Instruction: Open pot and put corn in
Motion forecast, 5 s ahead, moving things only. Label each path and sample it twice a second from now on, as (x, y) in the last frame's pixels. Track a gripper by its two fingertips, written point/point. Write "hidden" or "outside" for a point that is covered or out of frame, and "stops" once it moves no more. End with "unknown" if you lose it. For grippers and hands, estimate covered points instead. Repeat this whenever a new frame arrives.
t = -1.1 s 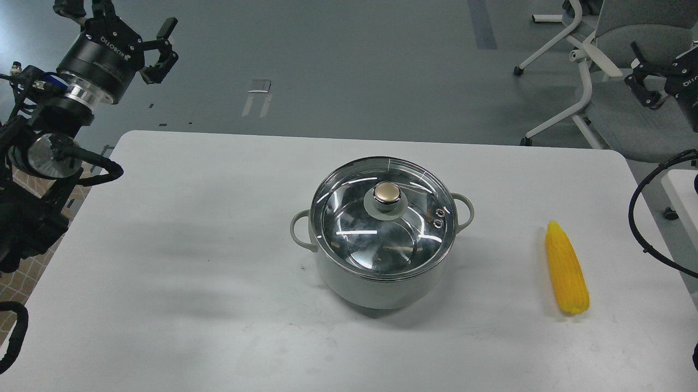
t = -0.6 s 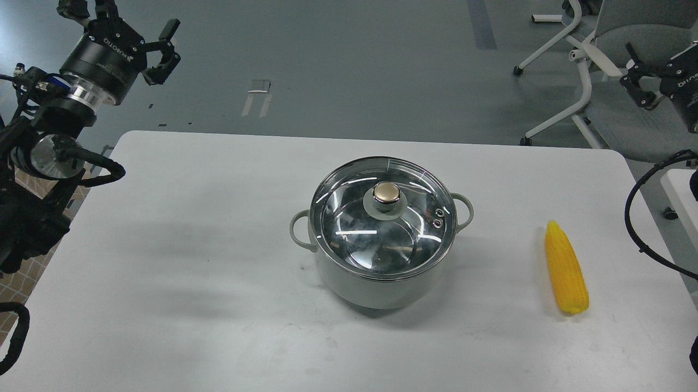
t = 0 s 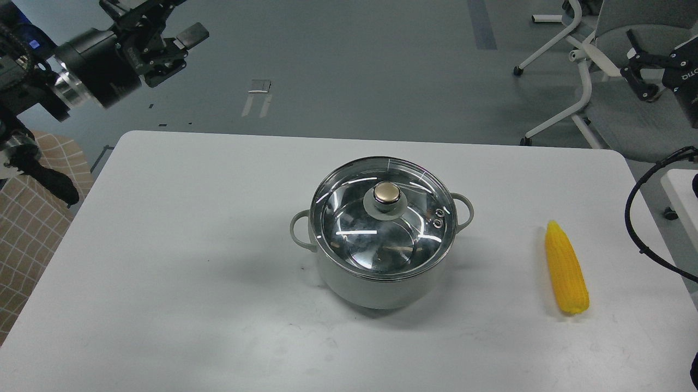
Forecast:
glass pot lid: (383, 217) (383, 217) (383, 217) (383, 217) (383, 217) (384, 218) (340, 209) (280, 196) (218, 188) (191, 212) (180, 236)
robot's left gripper: outside/(199, 28) (338, 107)/(308, 84) (398, 168)/(377, 138) (413, 192)/(392, 165) (405, 208)/(384, 181) (400, 211)/(384, 190) (401, 203)/(388, 187) (348, 159)/(334, 142) (239, 176)/(224, 162) (175, 200)/(158, 191) (187, 217)/(170, 211)
robot's right gripper: outside/(632, 28) outside/(645, 53) outside/(651, 59) outside/(652, 63) outside/(652, 63) outside/(652, 64) outside/(649, 66) outside/(649, 71) outside/(645, 75) outside/(644, 82) outside/(642, 83)

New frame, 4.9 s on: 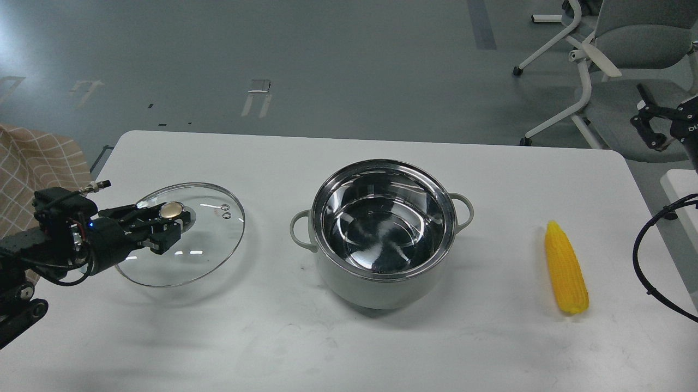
glass pot lid: (180, 234) (178, 250) stops
yellow corn cob: (567, 269) (567, 269) (567, 269) (567, 269) (567, 269) (561, 247) (551, 209) (524, 162) (418, 200) (383, 215) (386, 224)
robot's left gripper: (187, 216)/(171, 210) (189, 236)/(160, 225) (189, 217)/(156, 207) outside/(133, 26) outside outside outside outside outside stops
robot's right gripper: outside/(642, 83) outside/(639, 90) outside/(654, 116) (670, 82)/(681, 120) (556, 193)/(598, 196) (542, 246)/(571, 248) (558, 255)/(558, 255) (518, 149)/(518, 149) (369, 177)/(369, 177) (357, 210)/(385, 198) (359, 194)/(397, 180)

